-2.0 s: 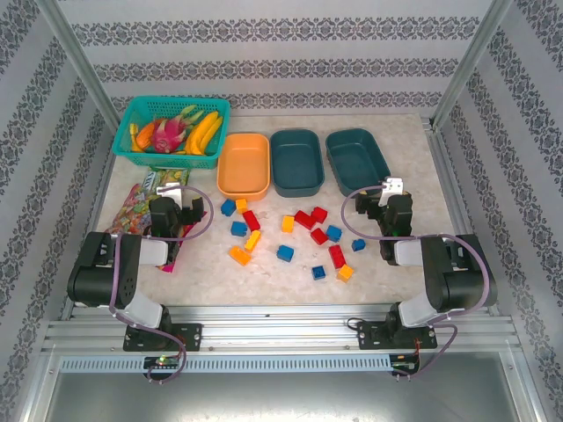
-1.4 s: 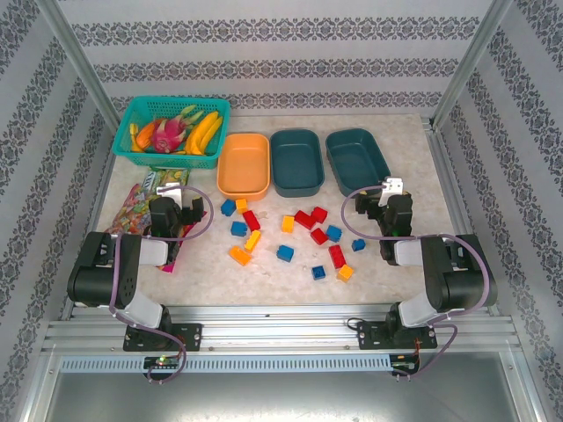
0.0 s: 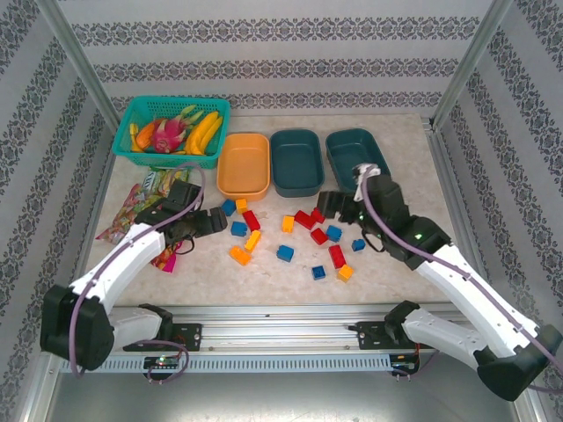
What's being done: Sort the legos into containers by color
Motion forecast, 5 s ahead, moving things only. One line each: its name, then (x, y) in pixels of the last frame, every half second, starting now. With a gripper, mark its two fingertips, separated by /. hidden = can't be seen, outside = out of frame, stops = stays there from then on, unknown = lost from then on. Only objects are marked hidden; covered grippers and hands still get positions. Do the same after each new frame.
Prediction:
blue lego brick: (228, 207) hidden hidden hidden hidden hidden hidden (245, 181) stops
robot's left gripper: (192, 229)/(220, 222) (213, 210)/(232, 214) (217, 211)/(233, 216) (222, 204)/(236, 209) (226, 208)/(234, 211) (215, 206)/(224, 208) (236, 167)/(245, 168) (237, 181)/(255, 182) (218, 150)/(247, 142) (235, 222)/(262, 220) (235, 227)/(260, 226)
robot's right gripper: (324, 196)/(352, 197) (308, 213)/(335, 212) (307, 213)/(334, 212) (305, 210)/(332, 210) (304, 210)/(332, 210) (299, 202)/(325, 202) (296, 180)/(323, 185) (322, 190)/(349, 200) (342, 255)/(366, 265) (337, 267)/(356, 278) (341, 272)/(351, 277)

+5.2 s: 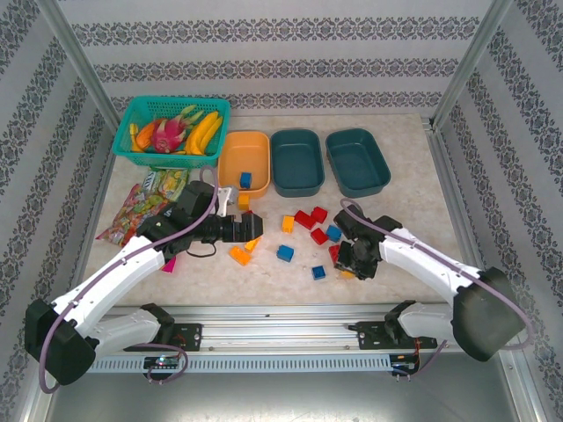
yellow lego brick: (348, 271) hidden (352, 166) (347, 170) (347, 170) (347, 170) (347, 170) hidden hidden hidden hidden
long red lego brick: (337, 256) (337, 256) (337, 256) (337, 256) (337, 256) (338, 256) (333, 246) (314, 206) (296, 169) stops
robot's left gripper: (238, 228)/(263, 228) (262, 190)/(287, 186) (277, 175)/(302, 169) (272, 178)/(298, 172) (246, 212)/(273, 209) (237, 247)/(262, 245) (237, 248)/(262, 245) (243, 204)/(268, 196) (242, 182)/(265, 169) (240, 183)/(262, 172) (220, 221)/(242, 215)
robot's right gripper: (343, 269)/(352, 273) (351, 185)/(360, 189) (348, 165)/(356, 168) (346, 163)/(363, 170) (334, 243)/(355, 245) (329, 262)/(348, 262) (333, 259)/(342, 259) (308, 194)/(317, 195) (293, 170)/(301, 171) (290, 170)/(306, 173) (283, 186)/(300, 186)

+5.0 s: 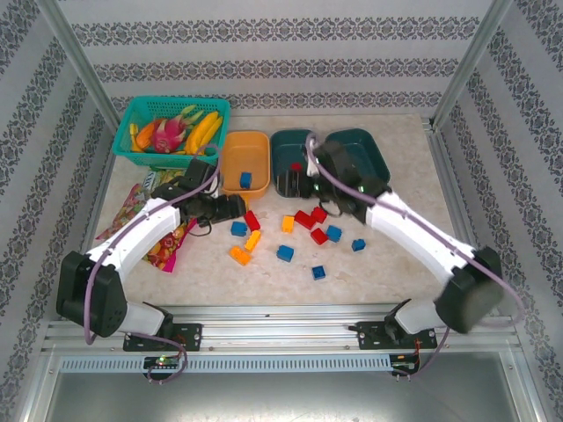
blue lego brick: (238, 229) hidden hidden hidden hidden hidden hidden (238, 169) stops
robot's left gripper: (220, 217)/(242, 212) (223, 239)/(243, 240) (231, 231)/(247, 234) (231, 226)/(242, 228) (237, 174)/(249, 174) (236, 167)/(247, 166) (232, 171)/(247, 169) (231, 156)/(249, 152) (229, 166)/(251, 162) (237, 245)/(258, 245) (237, 244)/(258, 243)
robot's right gripper: (283, 181)/(300, 181) (295, 246)/(312, 240) (296, 246)/(313, 241) (292, 238)/(308, 233) (284, 197)/(304, 194) (292, 177)/(311, 178) (293, 179)/(312, 180) (321, 177)/(342, 181) (335, 190)/(354, 195) (307, 244)/(328, 246) (311, 244)/(332, 244)

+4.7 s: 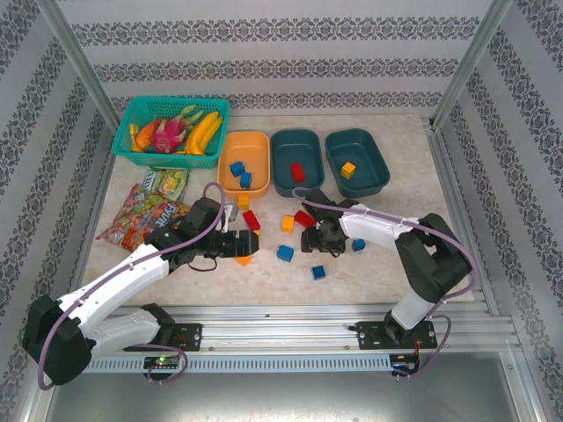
red lego brick: hidden (318, 236) (316, 235) hidden hidden (294, 183) (290, 183) (289, 183) (289, 183) hidden (289, 183)
robot's left gripper: (236, 246)/(257, 245) (237, 244)/(258, 243) (238, 243)/(259, 242) (239, 242)/(260, 241) (248, 217)/(270, 215) (237, 185)/(257, 176) (231, 195)/(251, 186) (216, 201)/(238, 193) (206, 237)/(227, 230) (204, 242)/(224, 234) (195, 244)/(214, 235)
robot's right gripper: (309, 248)/(329, 249) (312, 244)/(331, 243) (309, 240)/(324, 236) (306, 235)/(314, 232) (306, 202)/(315, 201) (285, 176)/(293, 177) (282, 177)/(297, 179) (292, 143)/(309, 146) (290, 216)/(306, 213) (265, 228)/(282, 224) (238, 218)/(262, 214)

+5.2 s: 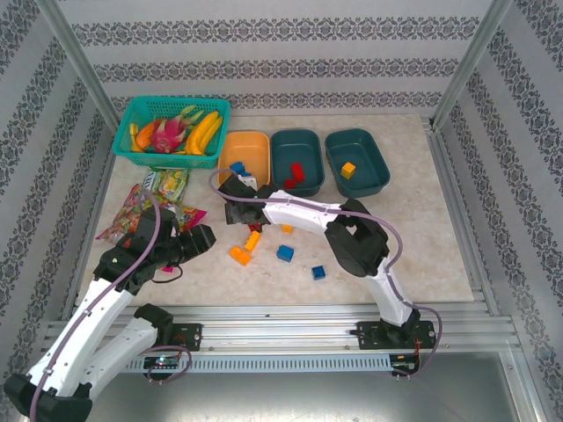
robot's left gripper: (193, 246)/(212, 237) (191, 249)/(210, 240) (191, 250)/(210, 241) (218, 222)/(237, 212) (282, 195)/(301, 190) (293, 194)/(313, 191) (279, 229)/(301, 233) (276, 250)/(296, 257) (280, 251)/(292, 256) (266, 208)/(279, 210) (245, 174)/(257, 173)
robot's right gripper: (236, 213)/(257, 211) (240, 203)/(251, 203) (231, 208)/(240, 208) (269, 175)/(279, 176) (355, 175)/(364, 178) (347, 183)/(360, 186) (343, 168)/(364, 174) (332, 242)/(357, 251) (332, 250)/(353, 260) (322, 231)/(340, 239) (295, 195)/(314, 203)

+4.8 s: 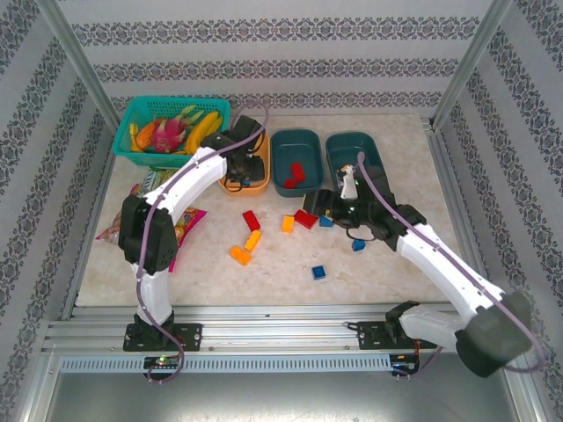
long red lego brick: (251, 220) (251, 220) (251, 220) (251, 220) (251, 221) (252, 222) hidden hidden (322, 159) (306, 164) (311, 167)
robot's left gripper: (244, 177)/(258, 176) (251, 177)/(263, 177) (247, 178)/(264, 177) (219, 181)/(241, 175) (194, 251)/(217, 239) (193, 254)/(215, 241) (196, 241)/(219, 229) (251, 187)/(274, 179) (267, 180)/(290, 172) (263, 180)/(286, 172) (252, 184)/(275, 175)
robot's right gripper: (303, 205)/(322, 213) (292, 195)/(311, 203) (291, 194)/(310, 202) (264, 211)/(287, 209) (242, 222)/(263, 214) (245, 224)/(256, 218) (252, 213)/(259, 210) (338, 160)/(346, 162) (320, 155)/(328, 155) (305, 160)/(312, 159) (295, 159)/(313, 159)

